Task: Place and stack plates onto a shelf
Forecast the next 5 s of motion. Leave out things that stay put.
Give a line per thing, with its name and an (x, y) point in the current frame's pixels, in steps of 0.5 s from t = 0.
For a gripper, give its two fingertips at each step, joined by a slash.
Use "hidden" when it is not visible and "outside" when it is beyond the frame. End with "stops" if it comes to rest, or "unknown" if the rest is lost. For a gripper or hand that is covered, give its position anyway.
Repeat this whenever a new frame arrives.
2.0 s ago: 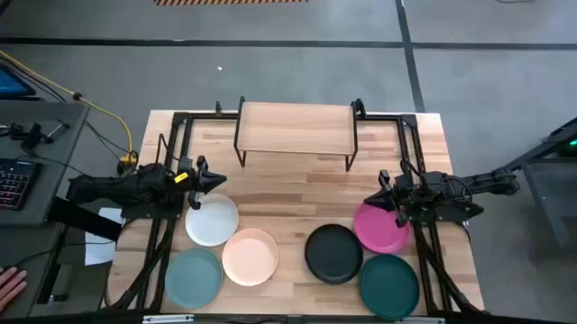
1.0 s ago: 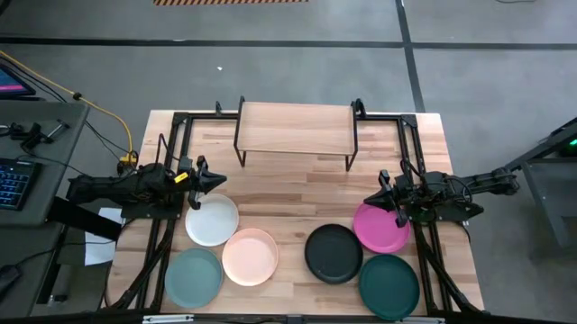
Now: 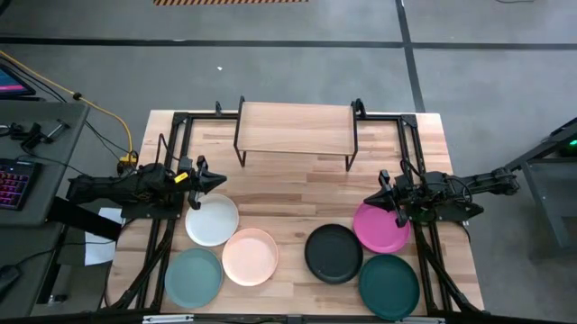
robot's right gripper: (364, 202)/(364, 202) (364, 202)/(364, 202) (364, 202)/(364, 202) (364, 202)/(364, 202) (364, 202)/(364, 202) (367, 190)/(367, 190) (401, 154)/(401, 154) (345, 202)/(346, 200) (339, 227)/(344, 218) (339, 230)/(342, 220) (341, 230)/(342, 228)

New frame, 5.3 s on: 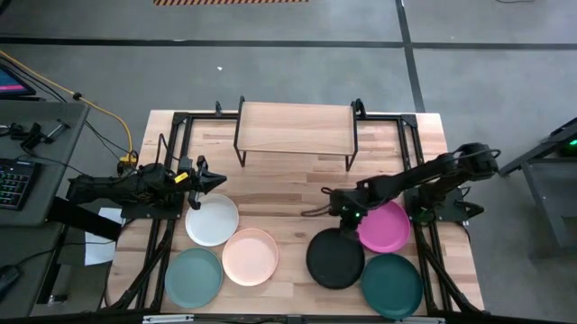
black plate: (335, 258) (312, 199) (313, 139) (323, 123) stops
robot's left gripper: (227, 179)/(227, 179) (227, 179)/(227, 179) (227, 179)/(227, 179) (227, 179)/(227, 179) (227, 179)/(227, 179) (227, 179)/(227, 179) (227, 179)/(227, 179) (227, 179)/(227, 179) (226, 177)/(226, 177) (209, 153)/(208, 154) (235, 192)/(237, 196)
robot's right gripper: (339, 232)/(340, 232) (319, 177)/(319, 177) (337, 112)/(337, 112) (344, 112)/(344, 112) (346, 113)/(346, 113) (346, 112)/(349, 111) (349, 109)/(356, 104) (348, 144)/(350, 139) (345, 166)/(345, 158) (345, 161)/(344, 155) (345, 160)/(344, 154)

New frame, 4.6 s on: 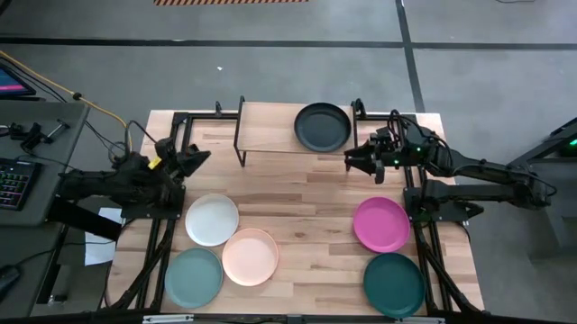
white plate: (212, 220) (212, 220) (212, 220) (213, 220) (213, 210) (227, 216) (253, 159) (265, 128) (265, 126) stops
robot's left gripper: (212, 154)/(211, 155) (232, 204)/(235, 207) (235, 211)/(242, 213) (237, 215)/(244, 217) (237, 215)/(240, 217) (237, 227)/(237, 227) (259, 183)/(259, 183) (270, 147)/(270, 147) stops

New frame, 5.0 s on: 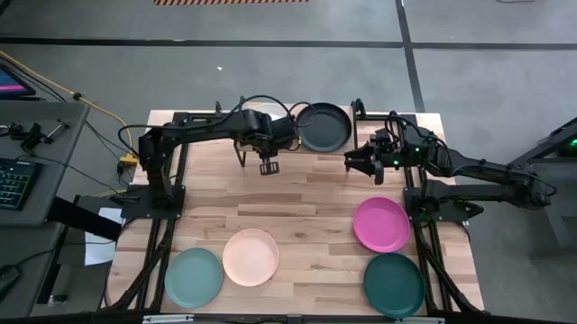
magenta plate: (381, 225) (381, 225) (381, 225) (381, 225) (381, 225) (381, 225) (381, 225) (381, 225) (372, 224) (356, 222) (341, 211)
robot's left gripper: (271, 150)/(271, 150) (268, 144)/(269, 148) (278, 140)/(280, 147) (268, 154)/(267, 163) stops
robot's right gripper: (345, 162)/(344, 156) (345, 162)/(344, 156) (345, 160)/(344, 153) (346, 156)/(345, 149) (346, 156)/(345, 149) (350, 189)/(349, 186) (362, 238)/(368, 233) (358, 239)/(365, 232) (359, 243)/(366, 235) (365, 238)/(365, 237) (342, 242)/(342, 242)

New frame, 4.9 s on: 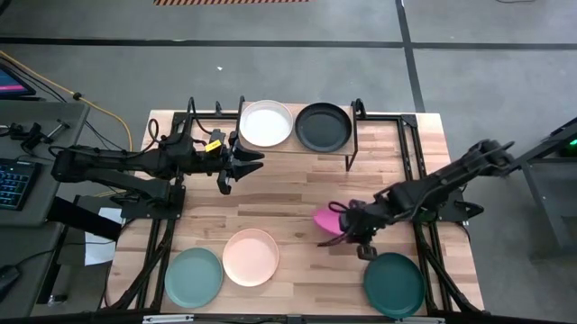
magenta plate: (343, 221) (333, 173) (322, 125) stops
robot's left gripper: (264, 156)/(263, 163) (261, 150)/(259, 157) (256, 146)/(254, 153) (256, 146)/(254, 153) (256, 146)/(254, 153) (256, 146)/(254, 153) (257, 146)/(254, 153) (260, 150)/(258, 157) (261, 152)/(259, 158) (265, 159)/(264, 164) (234, 232)/(238, 236)
robot's right gripper: (348, 241)/(348, 241) (328, 199)/(328, 199) (333, 152)/(333, 152) (328, 144)/(328, 144) (328, 147)/(328, 147) (328, 148)/(328, 146) (331, 150)/(331, 139) (344, 169)/(347, 159) (331, 172)/(331, 163) stops

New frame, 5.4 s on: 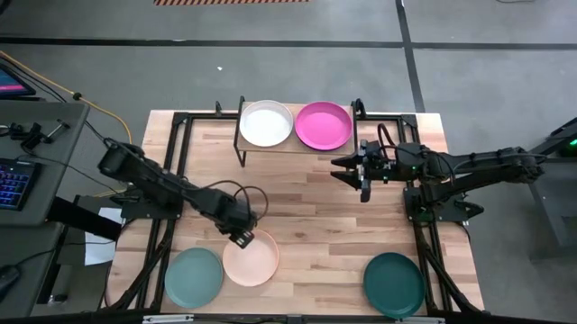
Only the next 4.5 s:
peach plate: (250, 257) (252, 259) (259, 203) (261, 109) (269, 123) (267, 126) stops
robot's left gripper: (233, 233)/(238, 238) (235, 237)/(236, 238) (236, 182)/(236, 182) (234, 97)/(234, 97) (246, 108)/(246, 108) (245, 107)/(247, 108) (248, 100)/(253, 104) (263, 120)/(265, 125) (261, 151)/(261, 157) (261, 149)/(261, 155)

